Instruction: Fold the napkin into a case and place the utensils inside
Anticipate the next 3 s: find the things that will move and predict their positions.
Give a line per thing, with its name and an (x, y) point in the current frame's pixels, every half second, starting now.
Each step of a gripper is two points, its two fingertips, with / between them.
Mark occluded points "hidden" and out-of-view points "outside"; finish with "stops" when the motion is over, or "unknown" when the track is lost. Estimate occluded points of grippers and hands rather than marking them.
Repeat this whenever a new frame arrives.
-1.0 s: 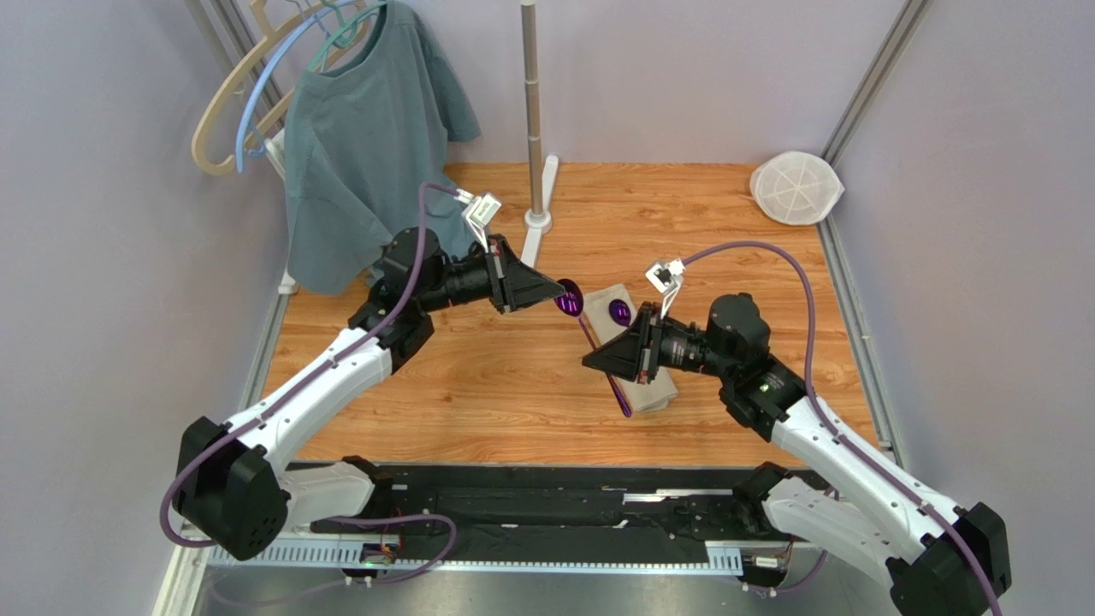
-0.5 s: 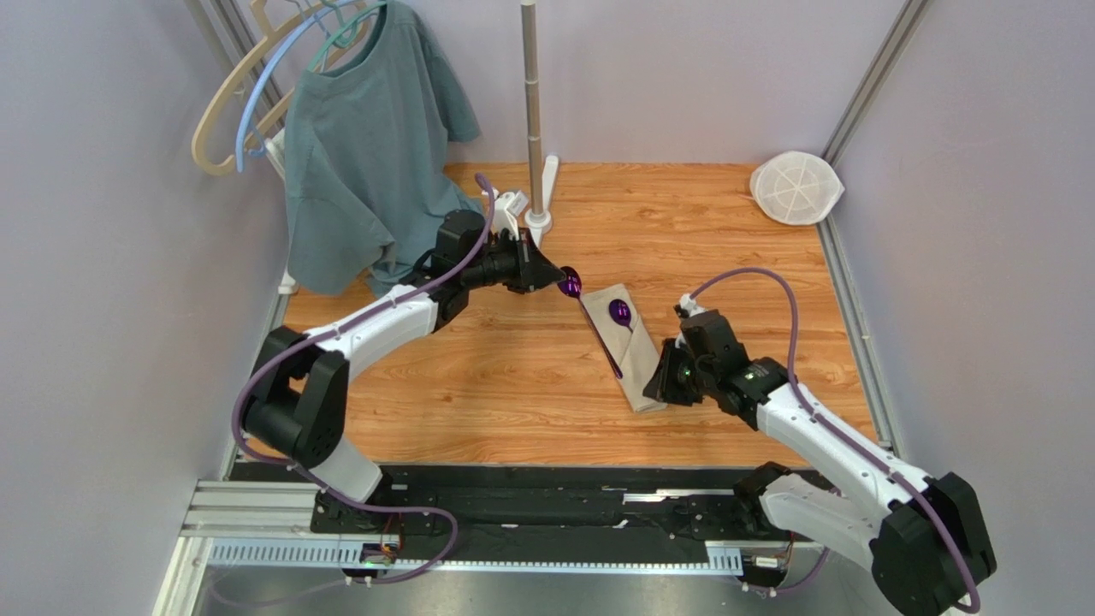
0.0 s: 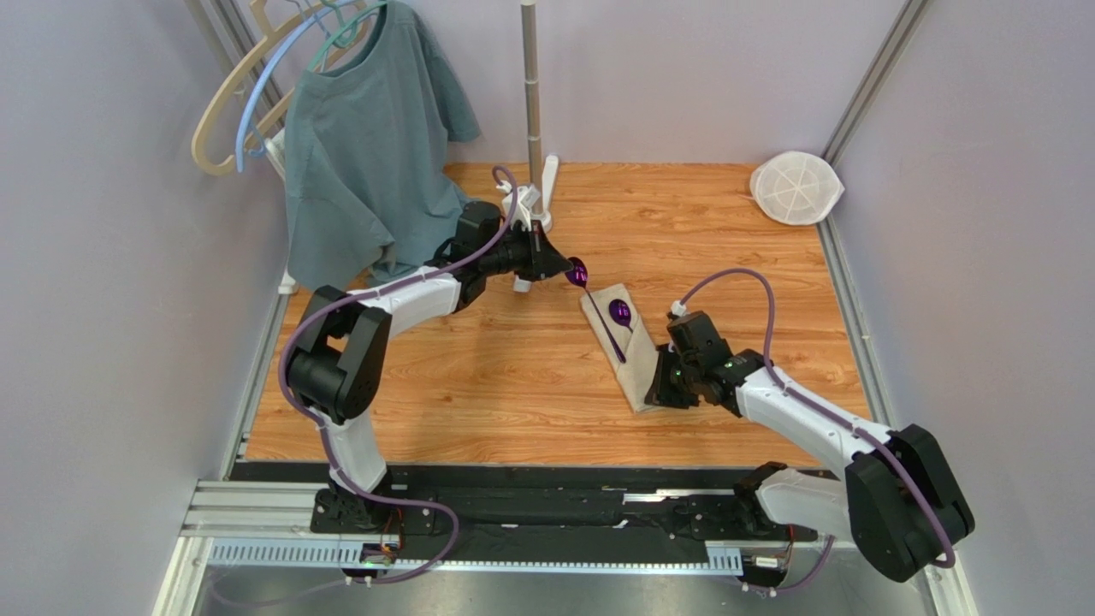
purple metallic spoon: (597, 310) (598, 310) (610, 327) (624, 346) stops
robot's left gripper: (569, 265)/(569, 265) (568, 264)/(568, 264) (579, 279)/(579, 279) (597, 310)/(597, 310) (603, 311)/(607, 310) (570, 277)/(599, 279) (560, 392)/(579, 415)
robot's right gripper: (648, 400)/(648, 400) (647, 399)/(647, 399) (644, 398)/(644, 398) (644, 399)/(644, 399) (643, 399)/(643, 399) (648, 395)/(649, 395) (647, 350)/(680, 351)

